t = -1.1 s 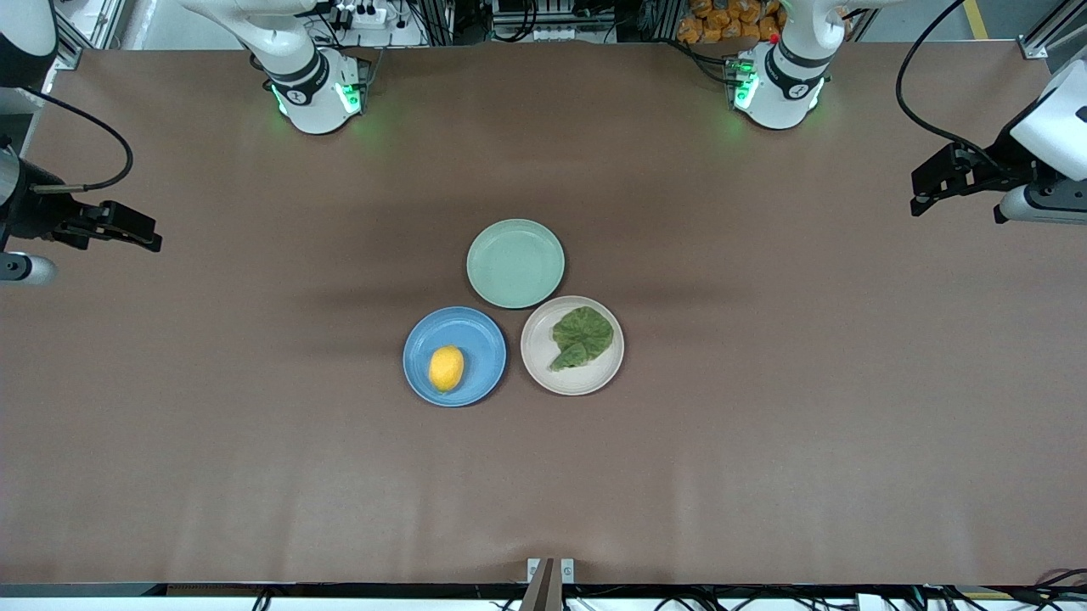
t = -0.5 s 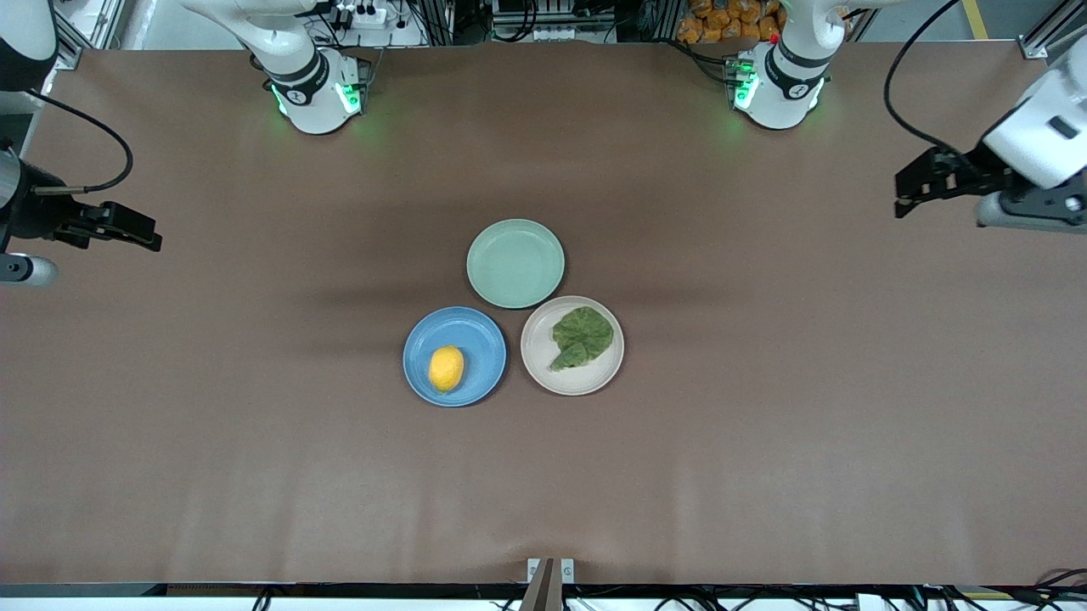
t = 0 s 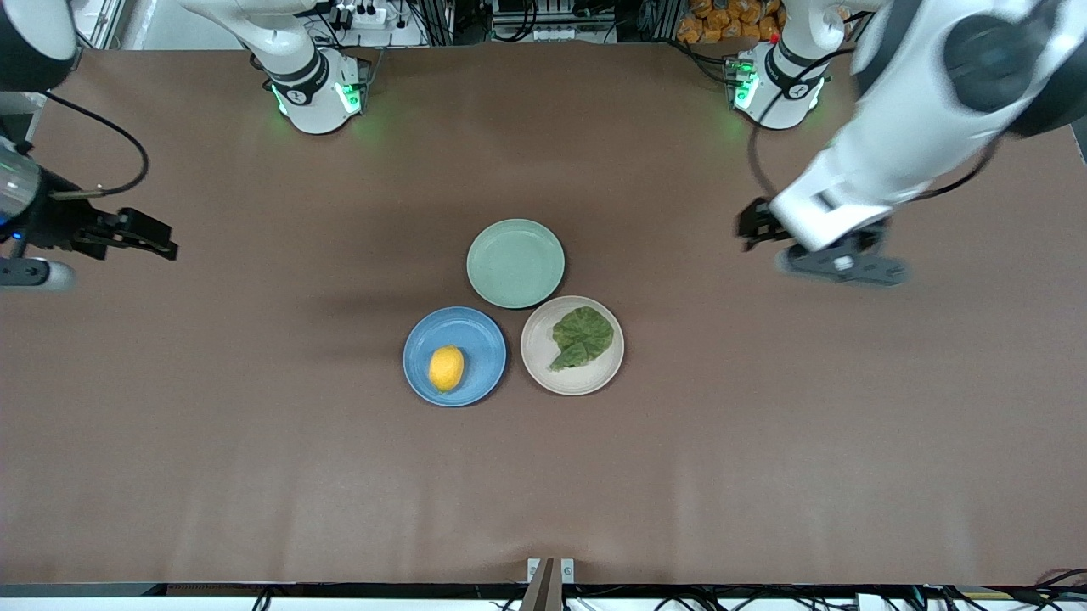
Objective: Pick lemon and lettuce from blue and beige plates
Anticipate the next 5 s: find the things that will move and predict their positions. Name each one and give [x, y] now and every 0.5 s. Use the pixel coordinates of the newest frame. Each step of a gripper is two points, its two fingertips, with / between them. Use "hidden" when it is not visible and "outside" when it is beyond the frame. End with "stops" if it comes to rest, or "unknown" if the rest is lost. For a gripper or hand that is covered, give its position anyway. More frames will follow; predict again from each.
yellow lemon: [447, 368] [447, 368] [447, 368] [447, 368] [447, 368] [425, 369] [374, 370] [273, 370] [234, 372] [237, 361] [239, 358]
green lettuce leaf: [581, 336] [581, 336] [581, 336] [581, 336] [581, 336] [581, 336] [581, 336] hidden hidden [810, 345] [804, 349]
robot's left gripper: [750, 246]/[815, 256] [594, 296]/[648, 302] [555, 331]/[603, 333] [550, 340]/[594, 342] [553, 343]/[594, 345] [562, 347]/[593, 348] [574, 348]/[575, 348] [621, 343]/[622, 343] [773, 340]/[775, 340] [805, 351]/[806, 351] [808, 360]/[824, 363]
robot's right gripper: [109, 253]/[173, 253] [254, 317]/[309, 327] [383, 345]/[430, 360] [412, 359]/[456, 372] [426, 362]/[468, 374] [430, 371]/[459, 378] [350, 367]/[382, 374] [243, 367]/[274, 372] [220, 369]/[249, 373] [221, 357]/[250, 360] [202, 356]/[246, 360]

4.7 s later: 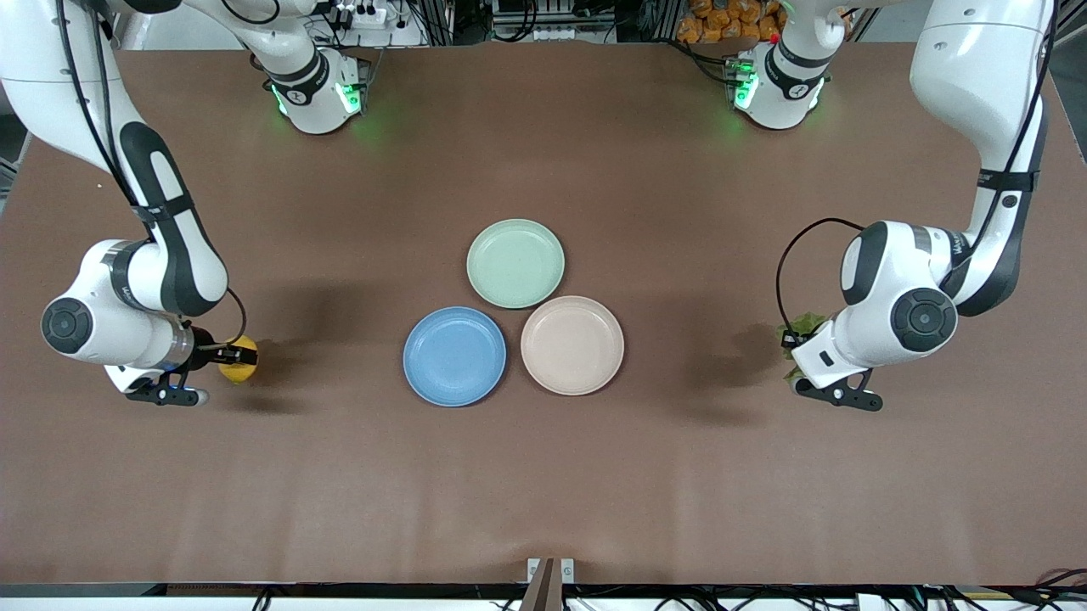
green lettuce leaf: [810, 345] [802, 352] [793, 359] stops
robot's left gripper: [801, 354]/[803, 354] [822, 361]/[850, 365] [885, 310]/[957, 318] [917, 234]/[999, 240] [900, 220]/[979, 229] [907, 222]/[986, 229] [921, 227]/[1001, 231] [931, 232]/[1008, 230] [912, 232]/[984, 234] [915, 231]/[988, 234] [922, 226]/[996, 229]
robot's right gripper: [221, 356]/[253, 359] [183, 352]/[230, 356] [102, 317]/[161, 319] [83, 257]/[149, 256] [89, 229]/[156, 226] [89, 231]/[156, 226] [87, 238]/[154, 233] [90, 242]/[158, 237] [89, 243]/[157, 238] [74, 268]/[144, 263] [66, 278]/[137, 273]

